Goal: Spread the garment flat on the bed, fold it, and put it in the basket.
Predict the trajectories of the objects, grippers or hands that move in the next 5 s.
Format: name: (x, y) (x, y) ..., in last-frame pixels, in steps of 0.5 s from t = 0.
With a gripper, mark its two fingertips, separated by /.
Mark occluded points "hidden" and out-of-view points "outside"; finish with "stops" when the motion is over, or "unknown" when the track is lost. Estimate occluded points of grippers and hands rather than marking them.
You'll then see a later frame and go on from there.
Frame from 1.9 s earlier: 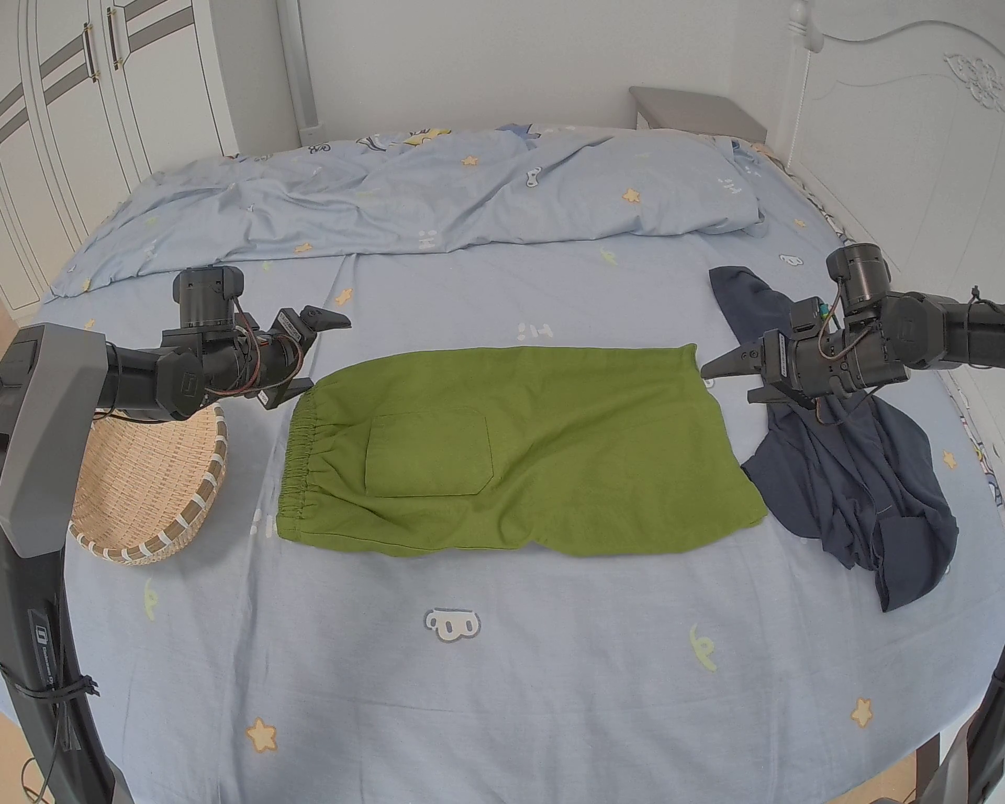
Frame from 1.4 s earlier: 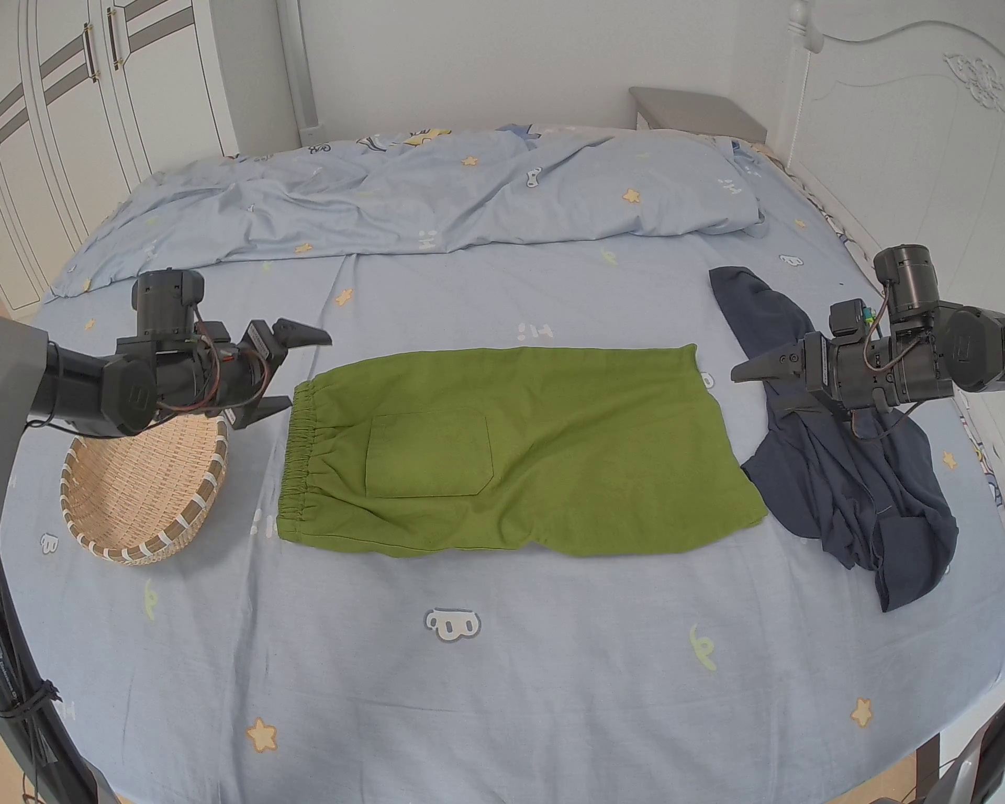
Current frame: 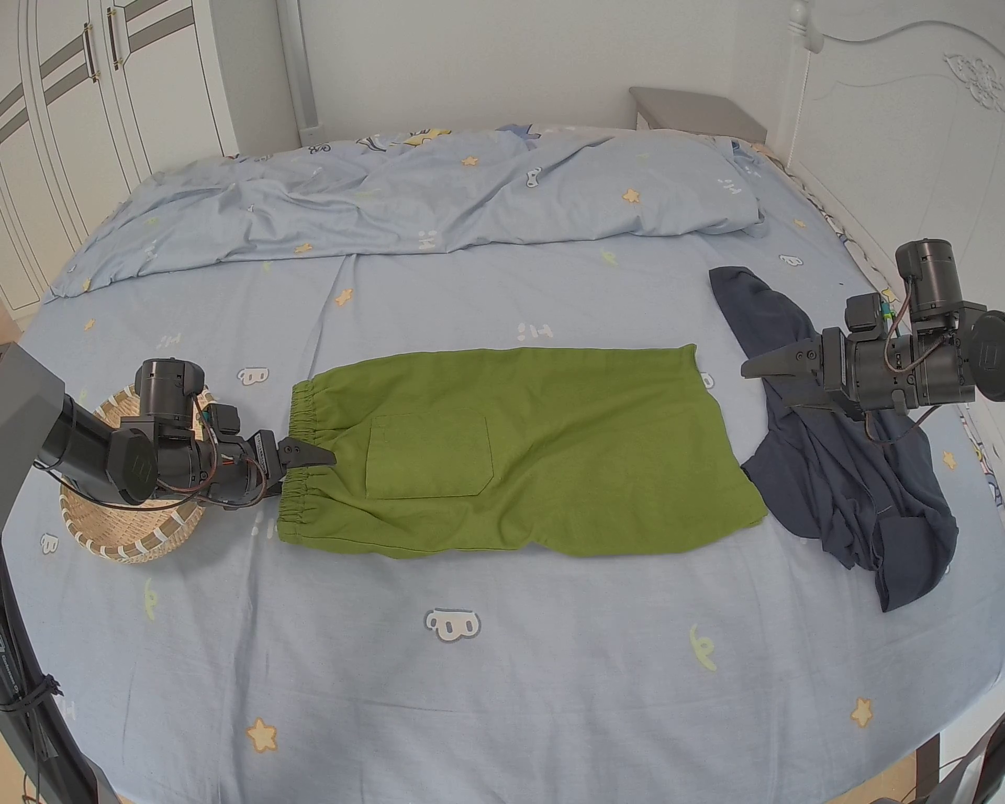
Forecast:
green shorts: (515, 452) (515, 452) (511, 452) (499, 452) (499, 452) (499, 452) (499, 452) (501, 454) (507, 464) (512, 514) (504, 619)
robot's left gripper: (284, 483)/(329, 455) (300, 490)/(347, 463) (312, 478)/(319, 474) (289, 463)/(296, 458) (294, 464)/(300, 460) (295, 465)/(301, 460) (295, 465)/(301, 461) (296, 467)/(302, 463) (294, 481)/(300, 477) (278, 532)/(286, 529) (255, 632)/(263, 632)
robot's right gripper: (740, 373)/(780, 400) (740, 375)/(780, 401) (739, 376)/(779, 403) (718, 406)/(760, 430) (685, 467)/(729, 487) (680, 485)/(724, 503) (671, 495)/(712, 511) (702, 494)/(705, 496) (717, 478)/(720, 479) (737, 522)/(741, 523) (753, 645)/(757, 646)

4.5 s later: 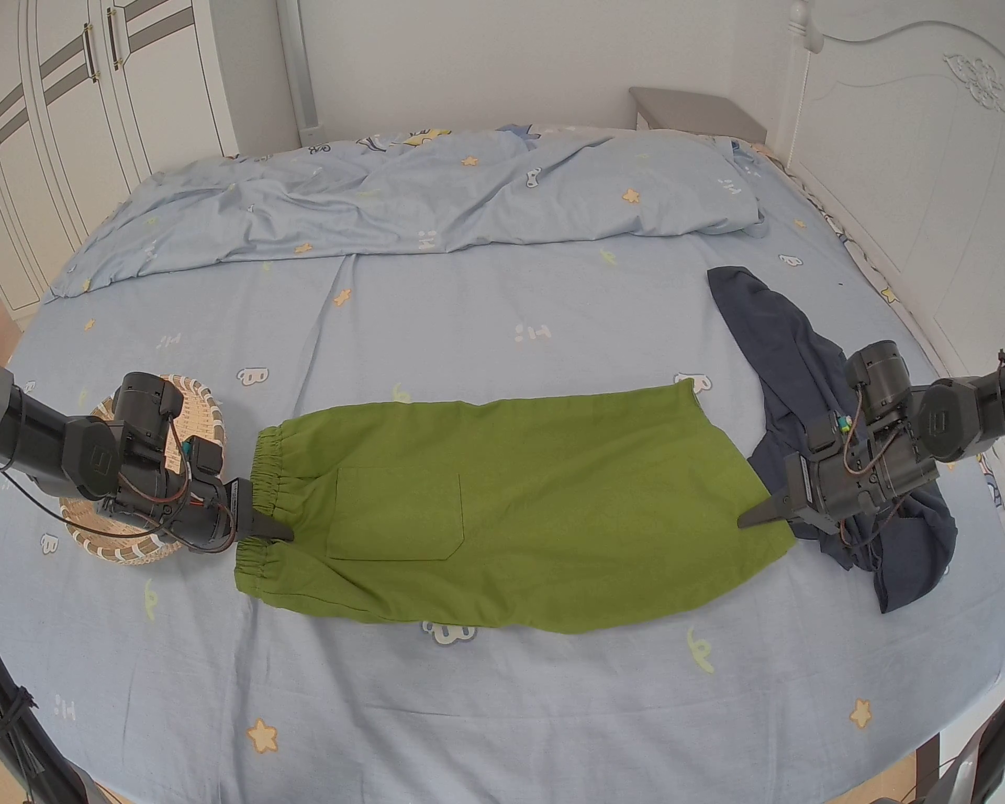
green shorts: (512, 514) (504, 619) (495, 680) (489, 678) (459, 679) (413, 664) (419, 656) (468, 656) (519, 665) (537, 671) (542, 677)
robot's left gripper: (278, 532)/(286, 529) (255, 632)/(263, 632) (240, 695)/(249, 696) (237, 692)/(245, 693) (203, 693)/(211, 695) (144, 594)/(154, 599) (191, 588)/(202, 594) (308, 601)/(323, 610) (486, 650)/(506, 657) (558, 663)/(579, 667) (603, 669)/(623, 671)
robot's right gripper: (737, 522)/(741, 523) (753, 645)/(757, 646) (746, 721)/(750, 720) (722, 724)/(765, 711) (746, 588)/(785, 586) (762, 519)/(799, 523) (764, 518)/(801, 523) (760, 529)/(798, 532) (753, 542)/(791, 541) stops

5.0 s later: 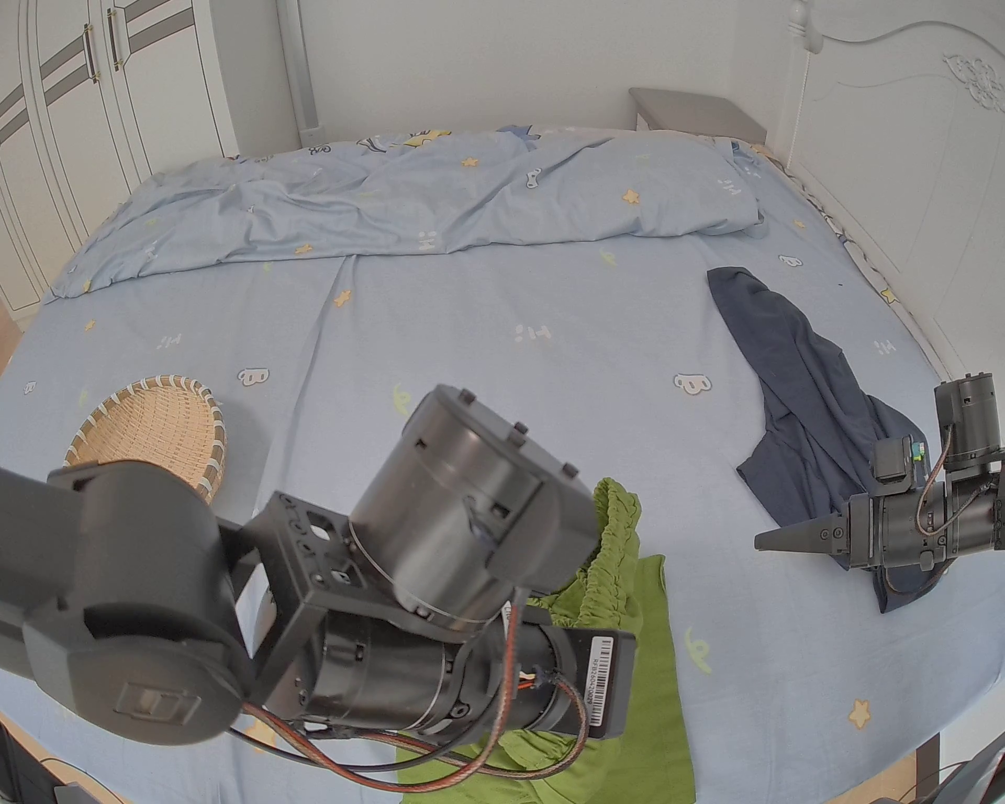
green shorts: (542, 677) (537, 685) (537, 685) (537, 685) (537, 685) (533, 684) (527, 682) (521, 680) (455, 619) (391, 564) (398, 563)
robot's left gripper: (603, 669)/(623, 671) (576, 663)/(707, 664) (453, 609)/(556, 583) (392, 646)/(455, 637) (390, 691)/(448, 683) (435, 681)/(489, 663) (442, 697)/(485, 684) (437, 681)/(442, 679) (391, 580)/(396, 576) (351, 506)/(357, 501) (380, 535)/(386, 531)
robot's right gripper: (753, 544)/(791, 543) (754, 542)/(792, 542) (758, 537)/(795, 536) (775, 526)/(808, 523) (783, 521)/(815, 518) (779, 527)/(812, 522) (779, 526)/(812, 521) (781, 519)/(814, 516) (784, 486)/(816, 488) (782, 475)/(815, 480) (781, 475)/(815, 481)

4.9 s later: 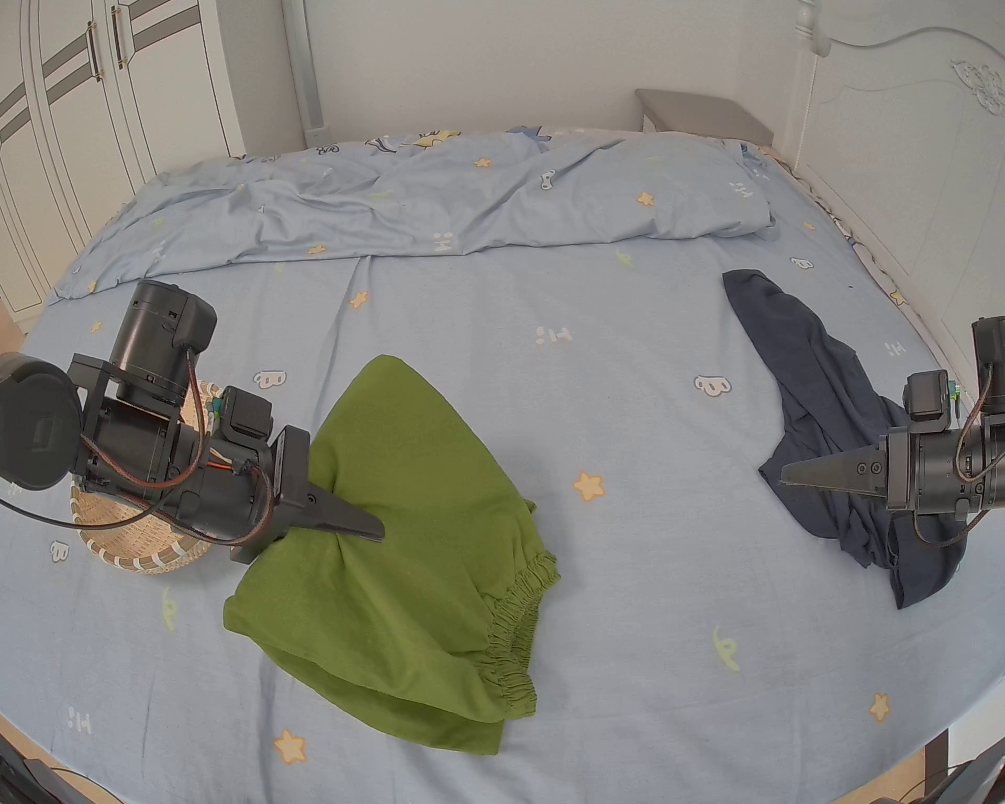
green shorts: (399, 564) (392, 559) (386, 554) (315, 471) (271, 440) (256, 457) (252, 465) stops
robot's left gripper: (371, 524)/(377, 520) (395, 552)/(401, 548) (379, 530)/(386, 527) (304, 416)/(310, 414) (211, 324)/(215, 322) (186, 405)/(191, 403) (195, 451)/(200, 449) (190, 473)/(230, 461) (104, 446)/(175, 436) (46, 425)/(125, 410) outside
robot's right gripper: (781, 476)/(814, 481) (782, 474)/(815, 480) (783, 474)/(816, 479) (783, 473)/(816, 478) (790, 466)/(821, 472) (794, 461)/(825, 467) (797, 463)/(827, 467) (797, 462)/(827, 467) (797, 465)/(826, 469) (883, 545)/(893, 510) (925, 708)/(938, 634)

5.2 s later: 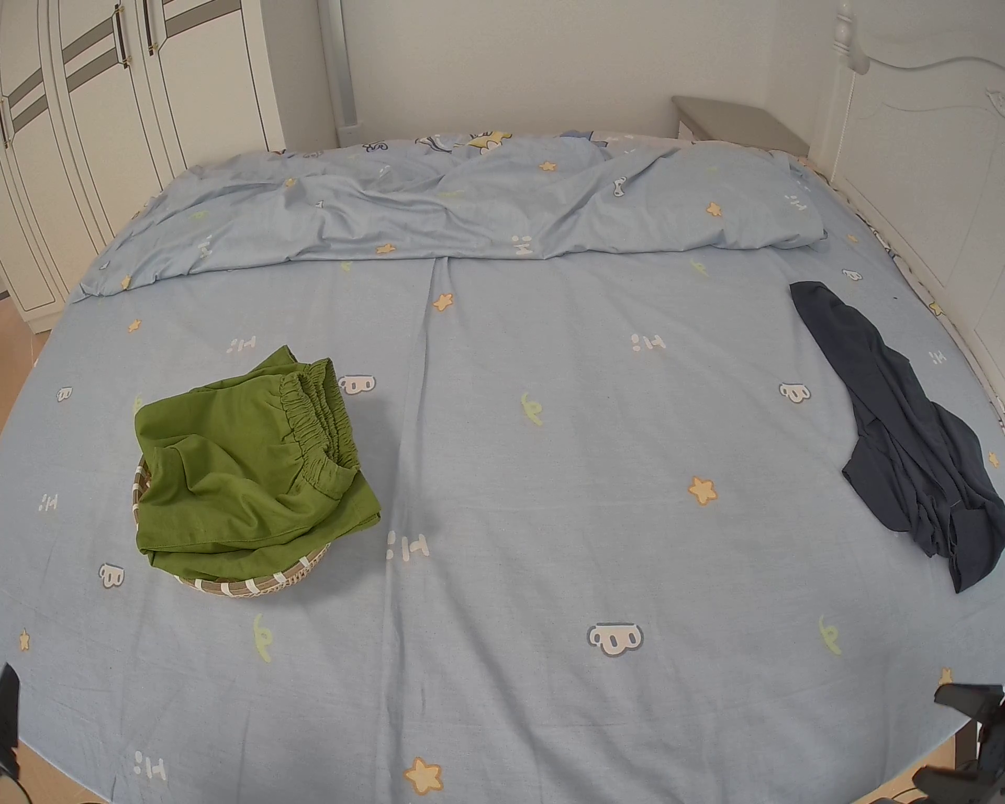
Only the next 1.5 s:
robot's left gripper: outside/(7, 658) (13, 686)/(67, 697) (32, 668)/(99, 702) (41, 673)/(110, 708)
robot's right gripper: (912, 771)/(933, 691) (899, 779)/(931, 706) (933, 684)/(984, 640) (946, 671)/(998, 637)

